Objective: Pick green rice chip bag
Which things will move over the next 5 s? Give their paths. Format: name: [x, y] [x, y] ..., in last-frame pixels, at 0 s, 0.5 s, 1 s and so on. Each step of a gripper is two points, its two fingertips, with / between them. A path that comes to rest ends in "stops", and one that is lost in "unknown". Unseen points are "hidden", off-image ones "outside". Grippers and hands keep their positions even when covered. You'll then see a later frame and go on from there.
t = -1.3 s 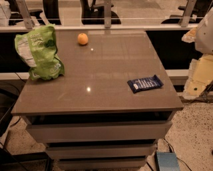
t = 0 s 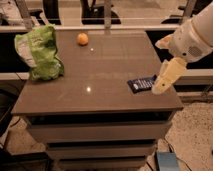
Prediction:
green rice chip bag: [40, 52] [40, 52] [40, 52] [40, 52] [40, 52] [40, 52] [40, 52] [40, 52] [36, 53] [32, 55] [31, 54]
robot gripper: [154, 92]/[156, 45] [135, 88]/[139, 43] [116, 83]/[122, 41] [111, 82]/[117, 40] [97, 79]/[103, 40] [82, 77]/[88, 40] [66, 75]/[73, 40] [50, 74]/[58, 40] [35, 71]/[45, 41] [31, 65]/[37, 49] [30, 61]/[34, 52]

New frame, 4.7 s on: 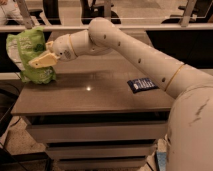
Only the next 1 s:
green rice chip bag: [31, 55] [32, 50] [35, 39]
robot gripper: [29, 63]/[35, 51] [31, 58]/[35, 49] [35, 47]/[38, 39]

